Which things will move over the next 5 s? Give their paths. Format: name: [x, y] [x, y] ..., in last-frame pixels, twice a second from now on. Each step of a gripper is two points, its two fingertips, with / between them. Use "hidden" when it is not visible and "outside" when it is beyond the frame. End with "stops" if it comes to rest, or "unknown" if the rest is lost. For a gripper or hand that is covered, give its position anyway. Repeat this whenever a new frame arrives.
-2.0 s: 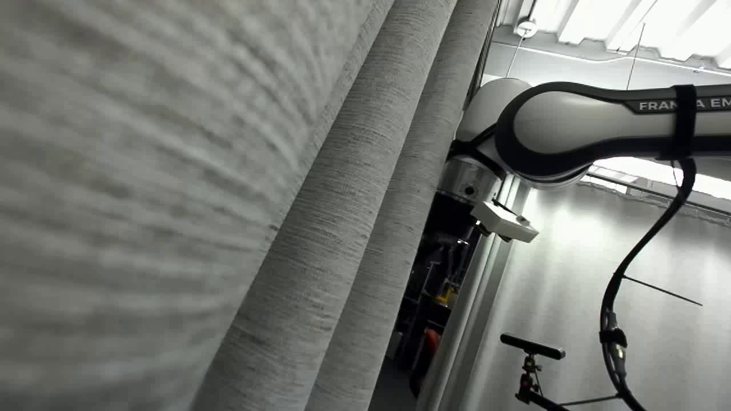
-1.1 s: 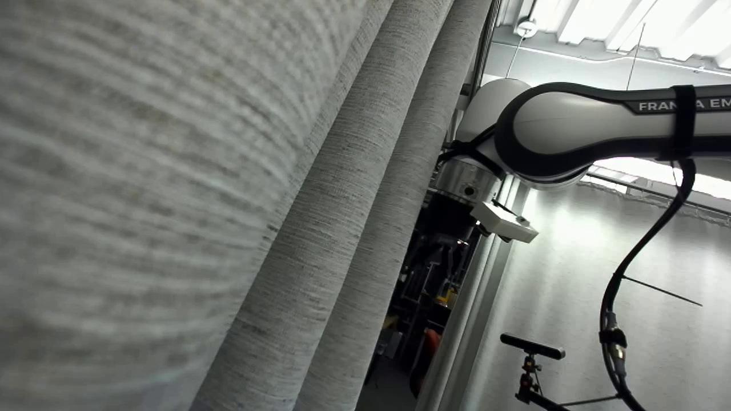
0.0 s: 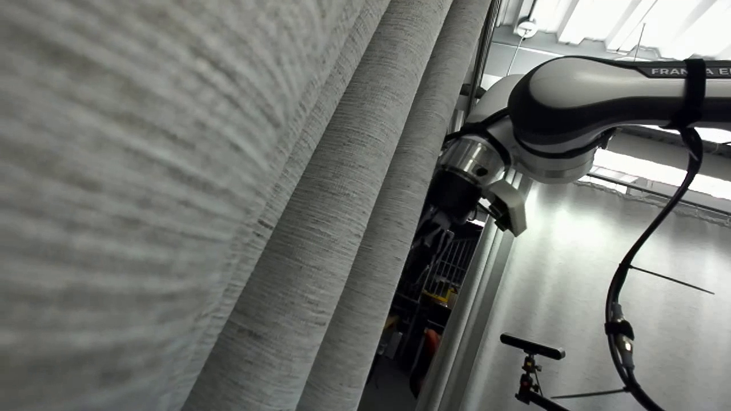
grey fabric curtain: [214, 195] [214, 195] [214, 195] [210, 195] [206, 194] [204, 193] [211, 192] [222, 194] [235, 198] [252, 201] [245, 202]
gripper: [409, 281]/[388, 271] [384, 223]/[369, 199] [380, 147]/[368, 112] [377, 105]/[367, 70] [363, 101]/[359, 89] [372, 140]/[371, 139] [406, 168]/[406, 168] [441, 193]/[441, 193] [465, 202]/[464, 202] [509, 203]/[508, 203] [475, 202]/[475, 202]

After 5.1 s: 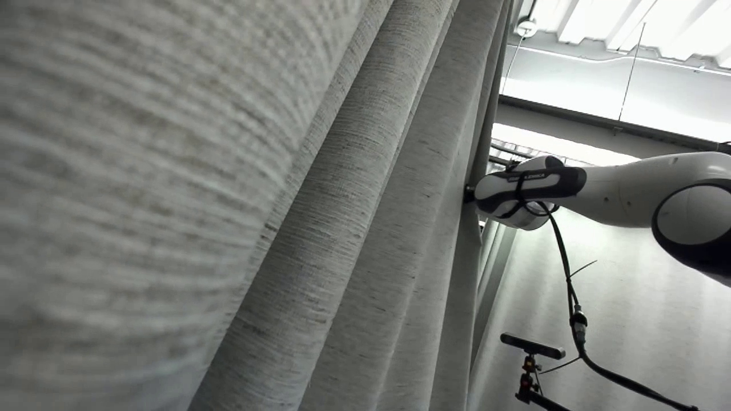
grey fabric curtain: [243, 202] [233, 198] [222, 194] [221, 194] [225, 199] [219, 197] [214, 195] [210, 193] [214, 194] stops
gripper: [466, 201]/[465, 201] [410, 191]/[410, 190] [434, 197]/[433, 197] [455, 203]/[454, 203] [428, 198]/[428, 198] [392, 186]/[391, 186] [378, 178]/[378, 178] [391, 206]/[388, 202] [396, 272]/[380, 259] [408, 281]/[387, 264] [430, 257]/[414, 238]

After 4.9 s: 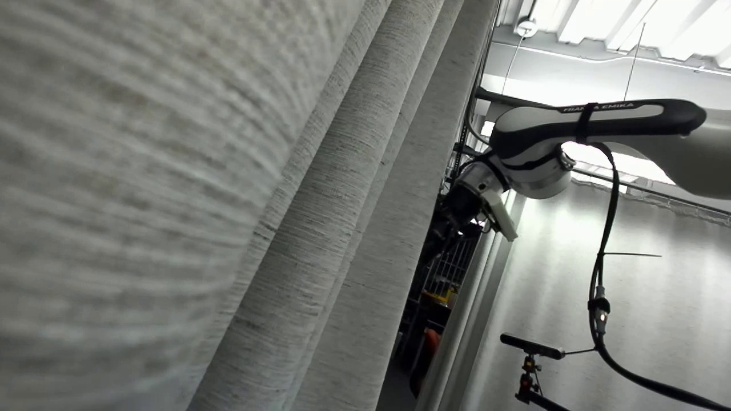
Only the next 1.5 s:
gripper: [424, 263]/[406, 244] [446, 242]/[434, 221] [471, 231]/[466, 208] [472, 232]/[467, 209]

